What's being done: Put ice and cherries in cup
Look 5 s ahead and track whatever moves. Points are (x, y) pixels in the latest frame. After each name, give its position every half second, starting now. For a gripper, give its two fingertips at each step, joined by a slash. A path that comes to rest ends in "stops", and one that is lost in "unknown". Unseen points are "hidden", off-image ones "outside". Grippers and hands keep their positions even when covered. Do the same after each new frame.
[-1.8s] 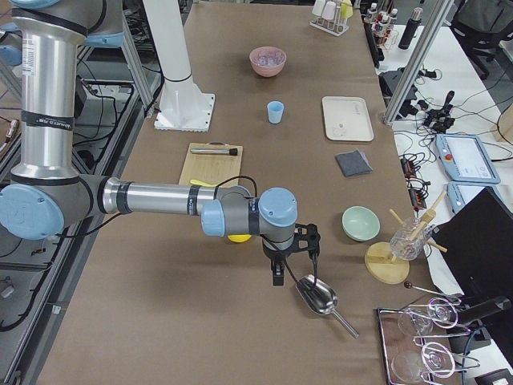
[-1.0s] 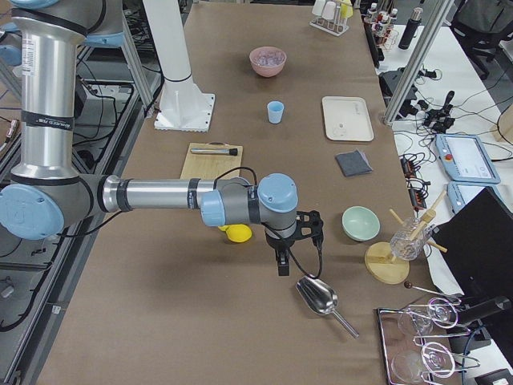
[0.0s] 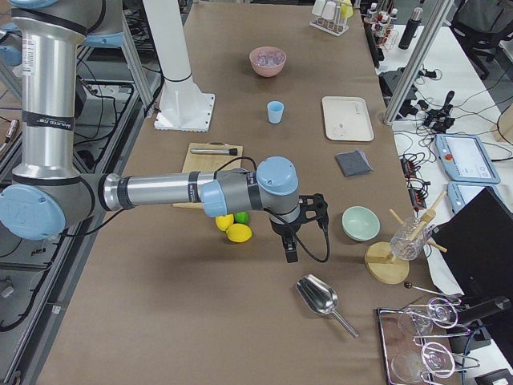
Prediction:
robot's left gripper: outside outside outside (313, 4)/(309, 9) (299, 25)/(297, 29) (278, 51)/(275, 55) (267, 56)/(263, 63) (264, 58)/(259, 65) stops
robot's right gripper: (288, 231)/(292, 259) (291, 230)/(298, 258) (301, 218)/(307, 245) (308, 190)/(310, 215) (306, 176)/(307, 198) stops

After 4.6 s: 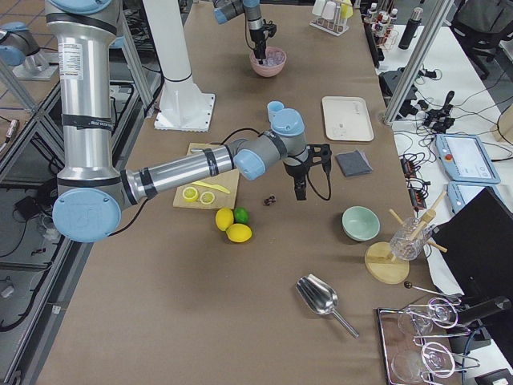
clear ice cube: (261, 64) (261, 64) (264, 62) (266, 59) (269, 63) (271, 80) (275, 92) hidden hidden hidden hidden
robot's left gripper: (264, 61)/(261, 66) (264, 62)/(261, 66) (264, 62)/(262, 65) (266, 58)/(265, 60) (273, 63)/(272, 64) (274, 80)/(274, 80) (274, 94)/(274, 95) (277, 98)/(277, 99) (275, 99)/(276, 100) (275, 87)/(275, 90) (275, 59)/(273, 65)

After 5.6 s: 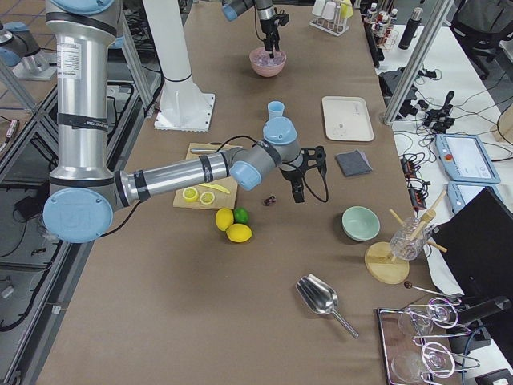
robot's left gripper: (278, 53)/(272, 59) (278, 61)/(273, 66) (275, 62)/(270, 65) (274, 62)/(269, 65) (273, 65)/(268, 68) (273, 67)/(268, 70) (273, 67)/(269, 70) (273, 67)/(270, 69) (272, 67)/(272, 67) (273, 62)/(273, 63) (277, 62)/(273, 65)

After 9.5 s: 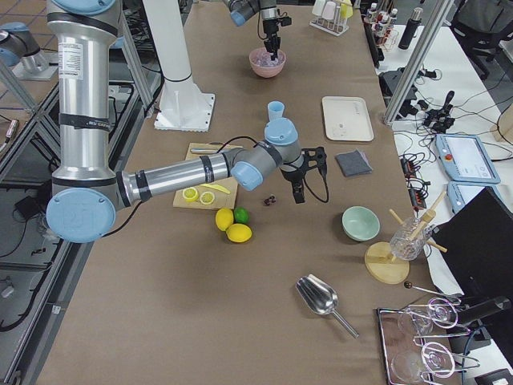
clear ice cube: (274, 59) (275, 76) (277, 92) (277, 100) hidden hidden hidden hidden hidden hidden hidden
robot's left gripper: (276, 62)/(273, 63) (277, 83)/(275, 84) (277, 100)/(276, 101) (277, 101)/(275, 102) (275, 91)/(271, 94) (280, 64)/(275, 69) (280, 43)/(271, 47) (278, 45)/(267, 50) (273, 48)/(261, 54) (269, 50)/(259, 55) (267, 52)/(257, 57)

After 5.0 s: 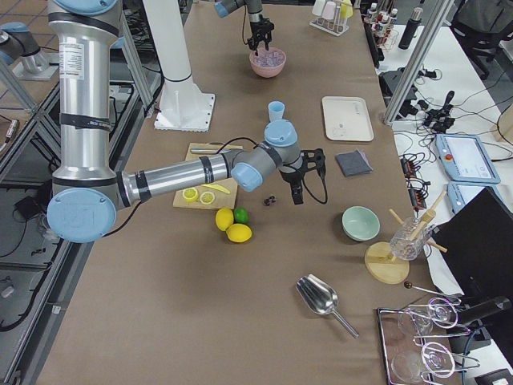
clear ice cube: (262, 55) (262, 55) (263, 54) (263, 54) (264, 54) (268, 64) (273, 77) (274, 87) (276, 95) (277, 97) hidden
robot's left gripper: (267, 52)/(257, 57) (266, 53)/(257, 58) (265, 54)/(258, 58) (264, 55)/(260, 57) (265, 54)/(260, 56) (272, 63)/(268, 65) (274, 78)/(272, 80) (275, 91)/(274, 92) (277, 95)/(277, 96) (279, 96)/(278, 98) (279, 91)/(277, 94)

